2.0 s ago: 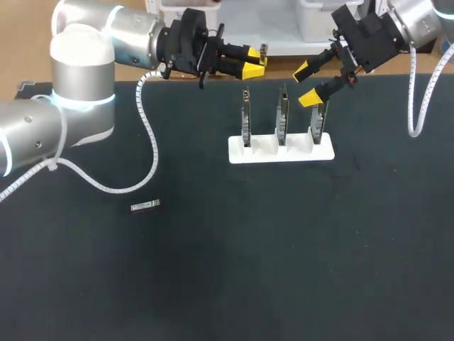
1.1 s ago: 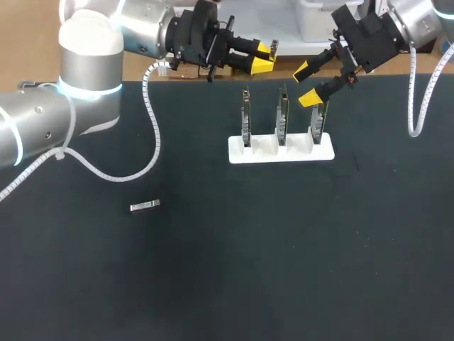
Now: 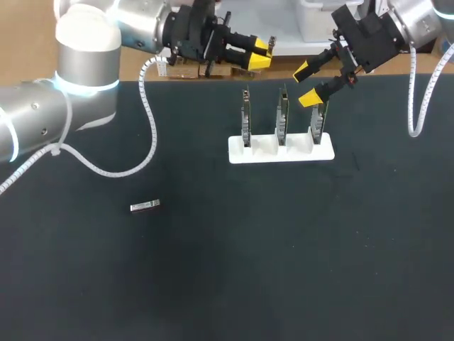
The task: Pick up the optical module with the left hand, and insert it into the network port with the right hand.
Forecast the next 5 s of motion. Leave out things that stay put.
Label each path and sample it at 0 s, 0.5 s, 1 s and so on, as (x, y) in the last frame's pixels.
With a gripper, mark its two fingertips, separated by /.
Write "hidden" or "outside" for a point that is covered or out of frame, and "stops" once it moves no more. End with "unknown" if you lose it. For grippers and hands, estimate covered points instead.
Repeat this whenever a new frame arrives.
silver optical module: (271, 47) (262, 45) (254, 44) (256, 41) (261, 36) (265, 37) (266, 41) (268, 42) (272, 43) (280, 49) (288, 55)
robot's left gripper: (272, 55)/(271, 60) (260, 54)/(259, 59) (251, 49)/(250, 55) (253, 51)/(253, 57) (261, 47)/(261, 52) (266, 53)/(266, 58) (268, 52)/(268, 56) (270, 54)/(270, 58) (270, 54)/(270, 58) (280, 60)/(280, 64) (286, 66)/(287, 70)

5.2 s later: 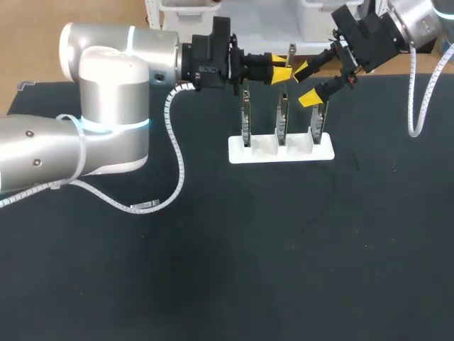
silver optical module: (290, 57) (292, 63) (294, 68) (294, 69) stops
robot's left gripper: (289, 67)/(289, 71) (290, 72)/(291, 76) (295, 79)/(295, 83) (293, 79)/(294, 83) stops
robot's right gripper: (302, 101)/(296, 79) (302, 101)/(296, 79) (302, 101)/(296, 79) (302, 101)/(296, 79) (302, 101)/(296, 79) (302, 101)/(296, 79) (302, 101)/(296, 79) (302, 101)/(296, 79) (302, 101)/(296, 79) (306, 94)/(302, 70) (304, 82)/(297, 57)

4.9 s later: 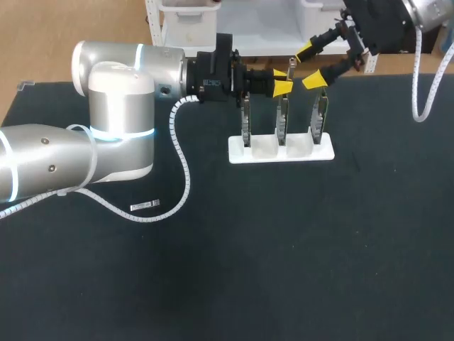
robot's left gripper: (290, 81)/(291, 85) (290, 81)/(291, 85) (290, 81)/(291, 85) (290, 81)/(291, 85) (290, 81)/(290, 85) (290, 77)/(291, 88) (289, 64)/(293, 92) (285, 50)/(288, 81) (268, 51)/(272, 81) (253, 65)/(259, 93) (252, 68)/(257, 96)
robot's right gripper: (305, 83)/(298, 59) (296, 80)/(289, 56) (293, 78)/(285, 53) (293, 75)/(286, 56) (291, 67)/(289, 63) (291, 67)/(290, 63) (292, 67)/(291, 63) (294, 67)/(293, 63) (294, 69)/(293, 65) stops

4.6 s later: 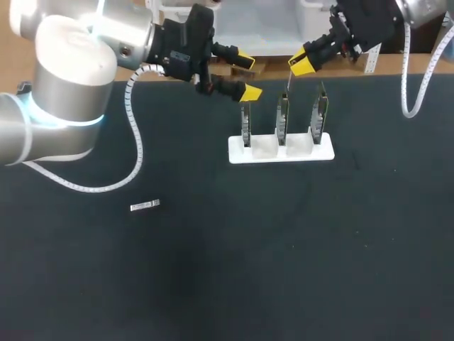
robot's right gripper: (293, 69)/(292, 66) (294, 71)/(292, 67) (294, 71)/(292, 68) (292, 72)/(291, 68) (292, 71)/(291, 67) (292, 72)/(291, 68) (290, 71)/(289, 67) (290, 71)/(289, 67) (289, 72)/(288, 68) (288, 73)/(287, 69) (288, 77)/(287, 73)

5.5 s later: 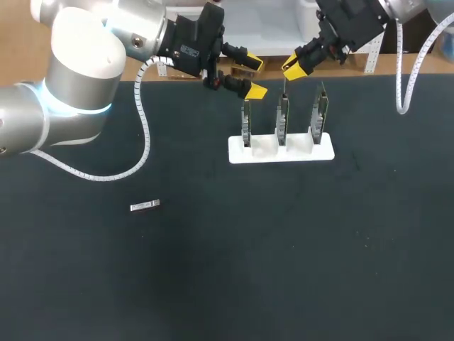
silver optical module: (285, 80) (284, 81) (284, 82) (283, 82) (284, 82) (284, 82) (285, 82) (283, 82) (283, 83) (283, 87) (282, 89)
robot's right gripper: (287, 75)/(286, 71) (285, 76)/(284, 73) (284, 77)/(283, 74) (285, 77)/(284, 74) (286, 78)/(285, 74) (286, 77)/(285, 73) (287, 77)/(286, 73) (284, 77)/(283, 73) (284, 79)/(284, 75) (284, 82)/(284, 79) (283, 84)/(283, 81)

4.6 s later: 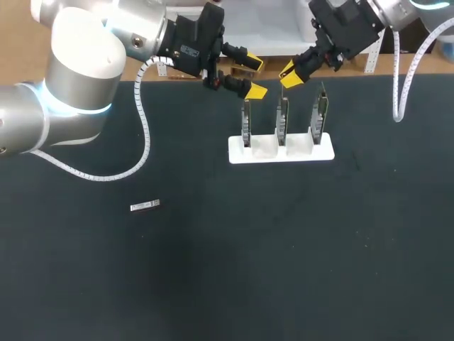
silver optical module: (283, 88) (282, 90) (284, 91) (284, 91) (284, 91) (284, 91) (284, 91) (284, 92) (284, 96) (284, 99) (284, 102)
robot's right gripper: (284, 83)/(283, 79) (283, 84)/(283, 81) (284, 89)/(281, 74) (298, 85)/(293, 62) (306, 84)/(303, 66) (302, 76)/(302, 75) (290, 71)/(290, 71) (283, 72)/(283, 72) (283, 75)/(283, 75) (284, 82)/(283, 82) (281, 84)/(281, 83)

